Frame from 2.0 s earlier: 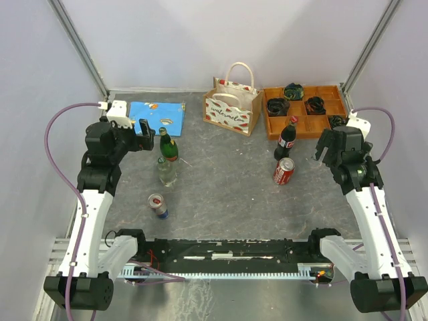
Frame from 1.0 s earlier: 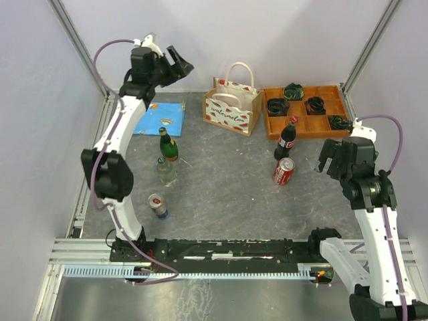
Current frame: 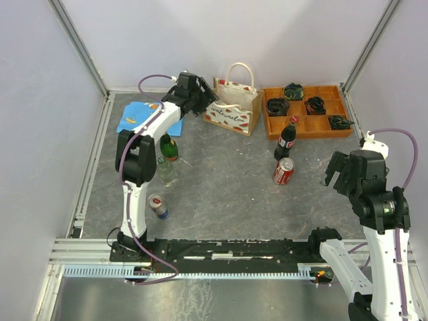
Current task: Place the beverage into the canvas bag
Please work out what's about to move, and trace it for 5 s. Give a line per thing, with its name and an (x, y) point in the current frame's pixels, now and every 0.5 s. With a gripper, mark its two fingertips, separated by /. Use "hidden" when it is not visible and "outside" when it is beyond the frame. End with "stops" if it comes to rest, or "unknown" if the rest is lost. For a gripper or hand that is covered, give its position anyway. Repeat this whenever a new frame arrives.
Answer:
watermelon-print canvas bag: (233, 107) (233, 107) (235, 110) (231, 136) (227, 169) (229, 169) (231, 173) stops
robot's left gripper: (206, 109)/(218, 98) (210, 105)/(218, 98) (218, 104)/(218, 104) (215, 117)/(215, 117) (211, 151)/(211, 151) (217, 147)/(217, 147) (218, 152)/(218, 152) (214, 145)/(226, 145) (197, 120)/(211, 119) (177, 119)/(192, 117) (177, 124)/(191, 123)
robot's right gripper: (328, 175)/(357, 185) (328, 175)/(357, 185) (331, 172)/(360, 182) (332, 167)/(363, 175) (325, 165)/(355, 171) (326, 169)/(357, 175) (327, 169)/(357, 175) (323, 169)/(352, 174) (311, 143)/(338, 147) (296, 137)/(320, 139) (283, 134)/(307, 134)

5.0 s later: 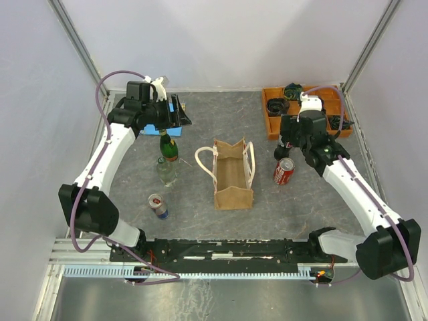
cola bottle with red cap: (286, 140) (286, 140) (286, 140) (287, 140) (286, 134) (275, 111) (252, 107) (227, 119) (227, 136) (230, 142) (228, 144)
robot's right gripper: (283, 133)/(308, 133) (281, 128)/(305, 129) (289, 124)/(297, 125) (288, 124)/(298, 125) (288, 116)/(298, 117) (278, 88)/(289, 89) (251, 82)/(261, 81) (220, 93)/(230, 89) (219, 118)/(229, 113) (222, 123)/(231, 119) (219, 126)/(229, 122)

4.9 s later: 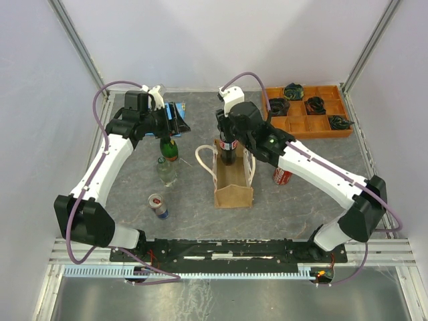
cola bottle with red cap: (228, 144) (225, 148) (225, 153) stops
robot's left gripper: (177, 132)/(190, 129) (177, 133)/(189, 130) (177, 133)/(189, 130) (177, 133)/(189, 130) (177, 134)/(189, 131) (167, 122)/(181, 121) (155, 138)/(172, 139) (156, 132)/(172, 134) (159, 132)/(172, 133) (162, 134)/(169, 135) (165, 134)/(171, 135)
robot's right gripper: (220, 125)/(229, 120) (217, 130)/(226, 126) (218, 137)/(226, 133) (217, 136)/(226, 132) (214, 134)/(229, 128) (214, 129)/(233, 123) (220, 116)/(241, 111) (224, 116)/(246, 112) (227, 117)/(249, 113) stops

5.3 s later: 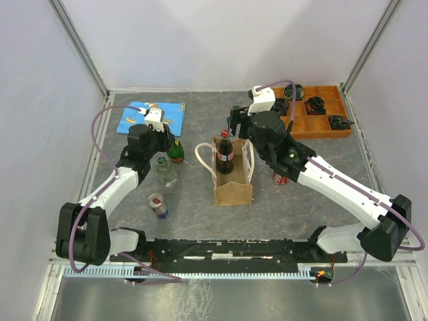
green glass bottle: (173, 146) (179, 134) (188, 120) (201, 119) (215, 135) (223, 156) (228, 165) (232, 167) (236, 167) stops
robot's left gripper: (167, 134)/(173, 135) (171, 122)/(178, 124) (183, 99)/(189, 102) (197, 96)/(203, 99) (212, 115)/(217, 119) (221, 138)/(226, 143) (228, 149)/(232, 153) (233, 154)/(237, 158) (237, 151)/(241, 156) stops
robot's right gripper: (229, 117)/(251, 114) (229, 118)/(252, 114) (230, 117)/(256, 114) (235, 116)/(261, 113) (238, 117)/(264, 115) (246, 114)/(274, 114) (254, 114)/(282, 115) (264, 117)/(292, 119) (273, 119)/(302, 122) (274, 121)/(303, 124) (280, 123)/(309, 126)

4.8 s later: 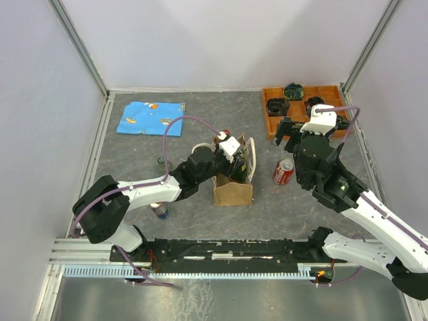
clear glass bottle: (166, 172) (166, 172) (166, 172) (166, 172) (166, 172) (166, 172) (168, 172) (171, 172) (180, 157) (195, 125) (218, 129)
robot's left gripper: (239, 153)/(244, 158) (238, 152)/(245, 159) (236, 142)/(247, 154) (193, 122)/(209, 131) (150, 137)/(167, 140) (160, 155)/(176, 159) (164, 158)/(172, 160) (167, 156)/(173, 157) (170, 138)/(176, 140) (178, 93)/(184, 96) (218, 111)/(223, 116)
robot's right gripper: (280, 123)/(309, 126) (279, 124)/(308, 128) (279, 125)/(308, 128) (281, 126)/(310, 130) (279, 127)/(308, 131) (280, 129)/(309, 134) (279, 130)/(307, 134) (279, 130)/(307, 134) (279, 130)/(307, 134) (281, 130)/(309, 135) (286, 132)/(313, 137)

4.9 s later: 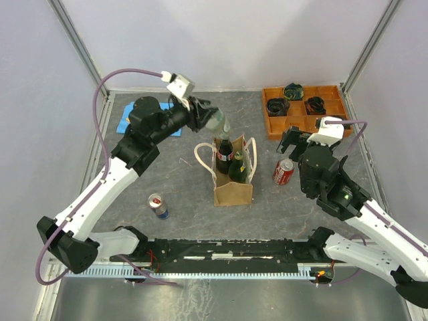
clear glass bottle: (216, 121) (223, 152) (220, 162) (221, 169) (221, 174) (222, 177) (222, 178) (223, 178) hidden hidden (223, 178)
robot's left gripper: (211, 102)/(217, 106) (221, 129)/(226, 135) (220, 142)/(225, 147) (222, 149)/(227, 154) (225, 158)/(230, 163) (225, 161)/(229, 166) (224, 156)/(232, 166) (223, 144)/(232, 156) (239, 173)/(243, 188) (239, 173)/(242, 188) (237, 181)/(240, 194)
robot's right gripper: (285, 131)/(313, 137) (286, 132)/(314, 138) (286, 132)/(314, 138) (288, 134)/(316, 140) (291, 135)/(319, 141) (293, 137)/(320, 143) (292, 137)/(320, 143) (293, 139)/(321, 145) (292, 143)/(319, 150) (281, 158)/(306, 163) (276, 164)/(300, 169)

